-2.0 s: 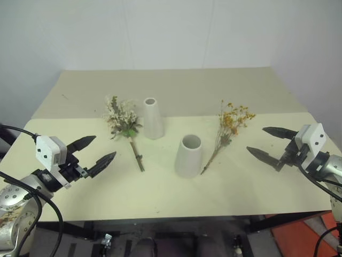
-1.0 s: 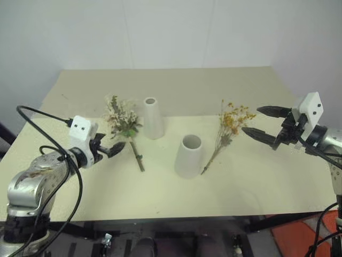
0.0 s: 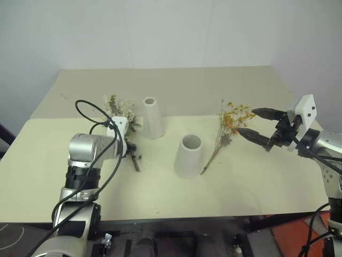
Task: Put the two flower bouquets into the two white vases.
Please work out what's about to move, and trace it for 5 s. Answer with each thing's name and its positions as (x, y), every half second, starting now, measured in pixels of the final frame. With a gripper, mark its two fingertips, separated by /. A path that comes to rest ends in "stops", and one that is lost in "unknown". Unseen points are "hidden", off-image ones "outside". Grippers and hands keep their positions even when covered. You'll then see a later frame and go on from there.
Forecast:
white and pink flower bouquet: (122, 125) (116, 109) (113, 35) (131, 25) (149, 15) (153, 17) (153, 20) stops
left gripper: (129, 145)/(134, 147) (110, 132)/(113, 134) (109, 76)/(114, 77) (128, 64)/(134, 65) (147, 51)/(154, 52) (151, 54)/(158, 55) (152, 59)/(157, 60) stops

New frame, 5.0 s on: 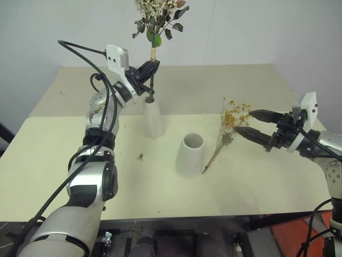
white and pink flower bouquet: (156, 21) (154, 20) (154, 21) (153, 23) (152, 19) (150, 15) (150, 16) (150, 21) (150, 26) (150, 33) (150, 41)
left gripper: (154, 60)/(160, 61) (153, 59)/(159, 60) (153, 60)/(159, 61) (152, 63)/(157, 64) (151, 57)/(157, 58) (150, 51)/(156, 53) (150, 53)/(156, 54) (150, 60)/(156, 60) (149, 66)/(155, 66) (150, 73)/(156, 74) (150, 80)/(157, 81)

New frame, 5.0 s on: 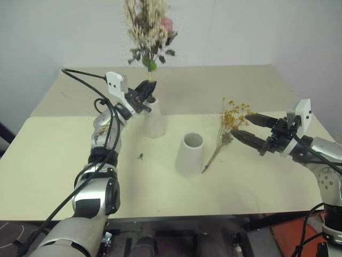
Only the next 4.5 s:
white and pink flower bouquet: (150, 41) (153, 54) (151, 55) (148, 55) stops
yellow flower bouquet: (228, 130) (227, 129) (226, 128) (224, 128) (222, 128) (219, 123) (222, 100) (224, 71) (220, 51) (203, 64)
left gripper: (150, 80)/(157, 81) (135, 87)/(153, 97) (128, 105)/(141, 121) (137, 110)/(145, 132) (145, 114)/(148, 140) (143, 113)/(147, 139) (146, 111)/(149, 137) (151, 111)/(153, 137) (154, 111)/(156, 136) (155, 112)/(157, 137)
right gripper: (245, 117)/(230, 131) (245, 116)/(230, 130) (243, 119)/(229, 131) (229, 129)/(218, 139) (214, 140)/(205, 146) (218, 133)/(215, 137) (219, 117)/(217, 120) (215, 98)/(213, 101) (210, 84)/(208, 88) (203, 103)/(201, 106)

